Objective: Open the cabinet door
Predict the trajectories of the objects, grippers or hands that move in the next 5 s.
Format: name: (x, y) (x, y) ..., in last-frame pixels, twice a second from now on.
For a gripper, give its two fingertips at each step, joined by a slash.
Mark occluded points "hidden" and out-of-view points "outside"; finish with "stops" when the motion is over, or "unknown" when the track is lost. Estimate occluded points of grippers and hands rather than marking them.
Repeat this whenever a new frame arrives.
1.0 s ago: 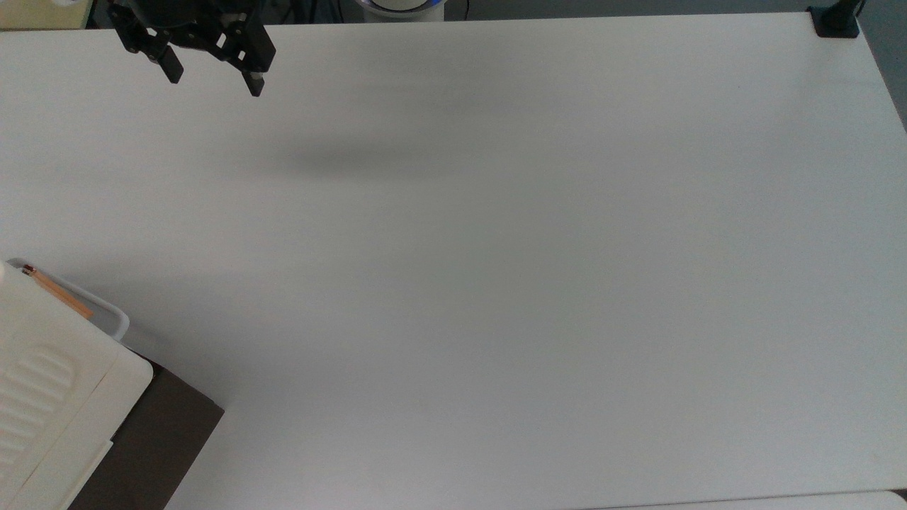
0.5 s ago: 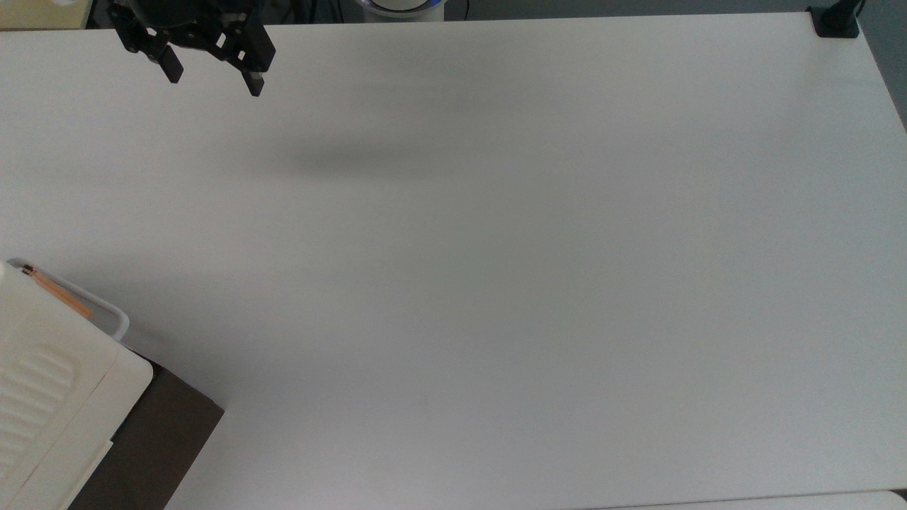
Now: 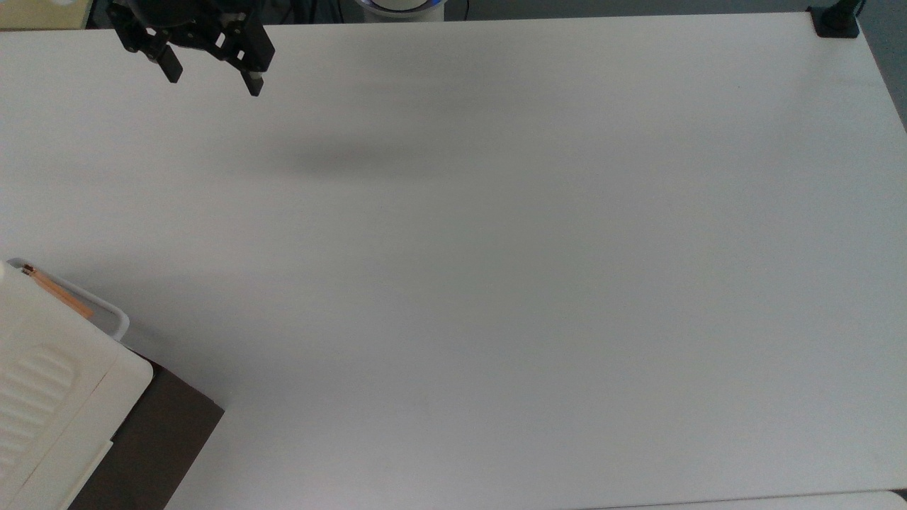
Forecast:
cream cabinet door with copper handle: (54, 295) (54, 295) (54, 295) (54, 295) (54, 295) (54, 295) (53, 296) (52, 299) (50, 300) (51, 285) (57, 216)
gripper: (183, 80)/(256, 91) (173, 89)/(248, 101) (148, 133)/(225, 148) (94, 191)/(169, 214) (88, 207)/(163, 231) (28, 238)/(109, 266) (19, 277)/(98, 306) (29, 299)/(72, 316) (49, 309)/(66, 315) (57, 297)/(74, 304) (137, 198)/(156, 204)

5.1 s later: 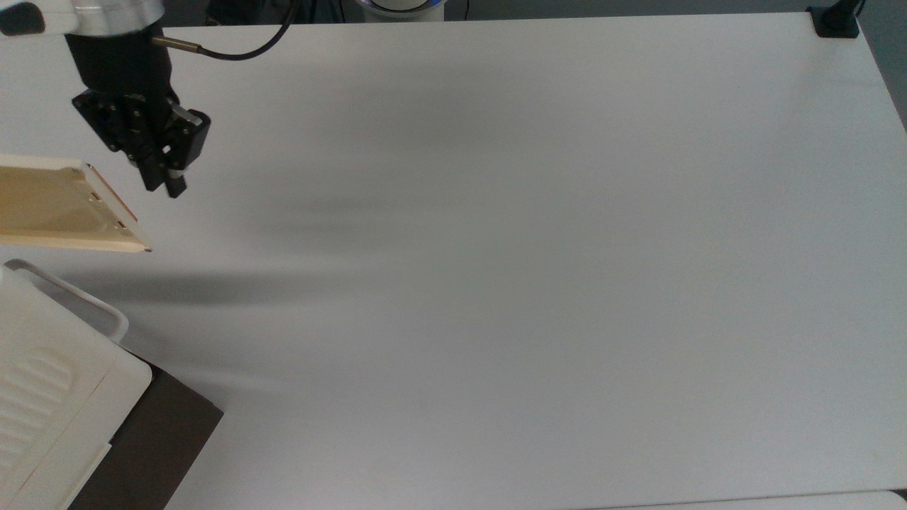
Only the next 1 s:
cream cabinet door with copper handle: (58, 205) (62, 185) (62, 177)
gripper: (157, 189)/(178, 195) (189, 87)/(260, 92) (187, 46)/(260, 49)

